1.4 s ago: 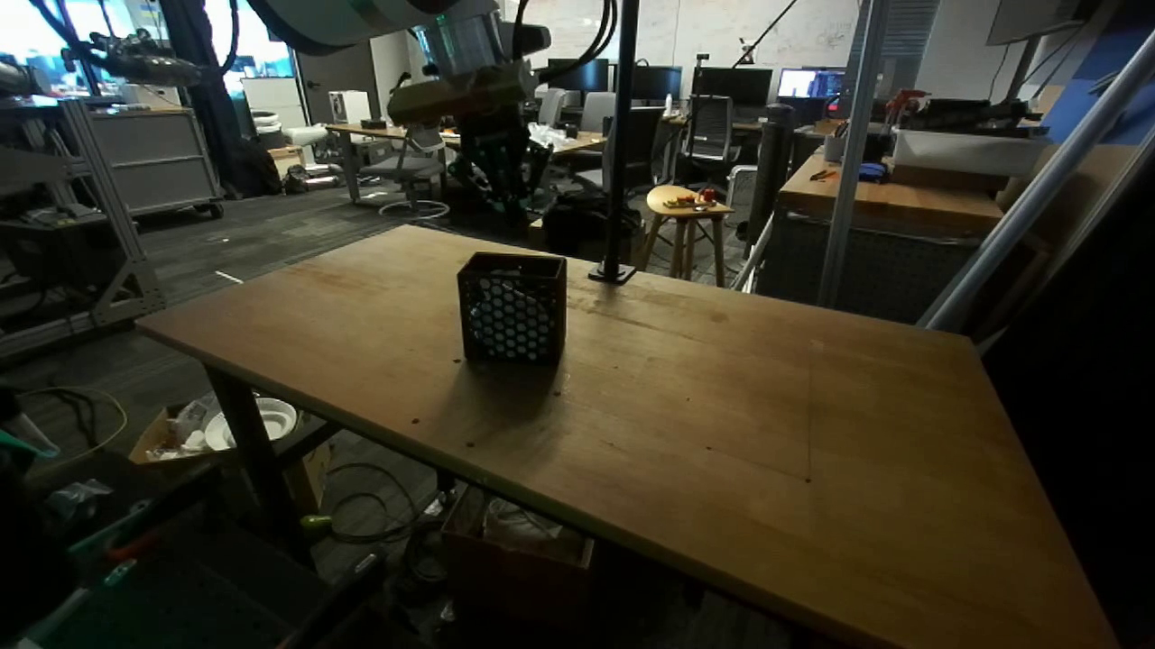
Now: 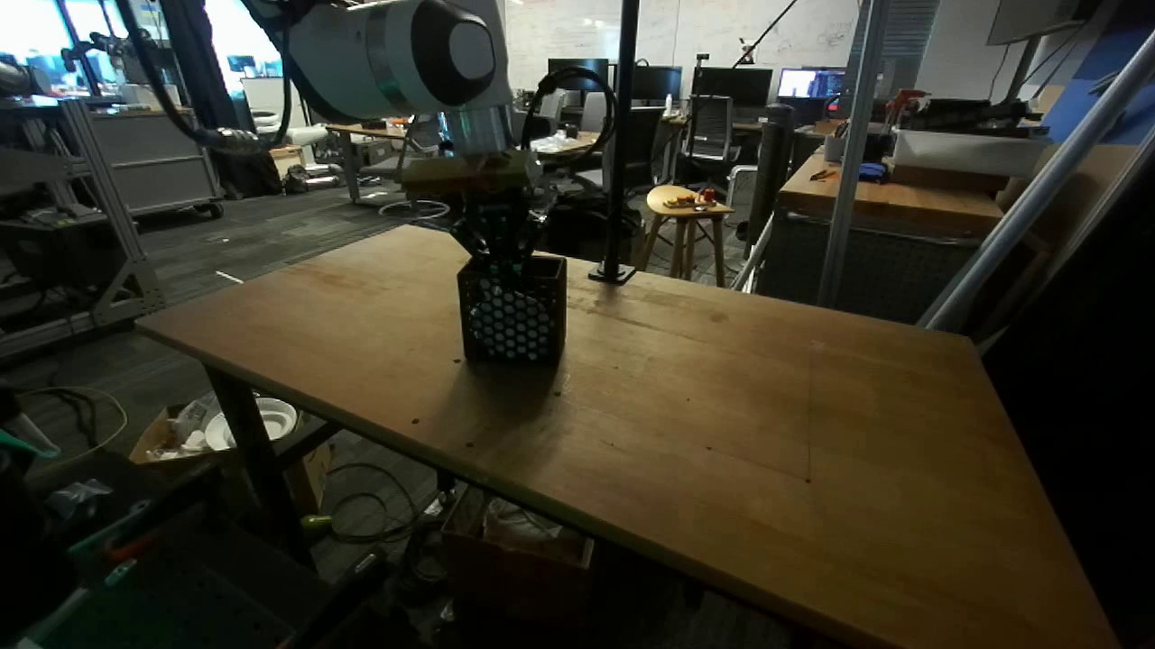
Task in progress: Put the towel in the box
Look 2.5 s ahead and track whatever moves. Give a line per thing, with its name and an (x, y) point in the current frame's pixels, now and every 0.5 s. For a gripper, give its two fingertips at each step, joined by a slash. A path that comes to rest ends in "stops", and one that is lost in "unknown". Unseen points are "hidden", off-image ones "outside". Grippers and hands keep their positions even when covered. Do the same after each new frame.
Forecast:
teal towel: (511, 324) (511, 325) (511, 326) (511, 324) (511, 285) (511, 198)
gripper: (516, 291)/(509, 292) (521, 307)/(515, 307) (522, 322)/(515, 321) (521, 321)/(514, 320) (533, 293)/(527, 293) (555, 206)/(536, 209)

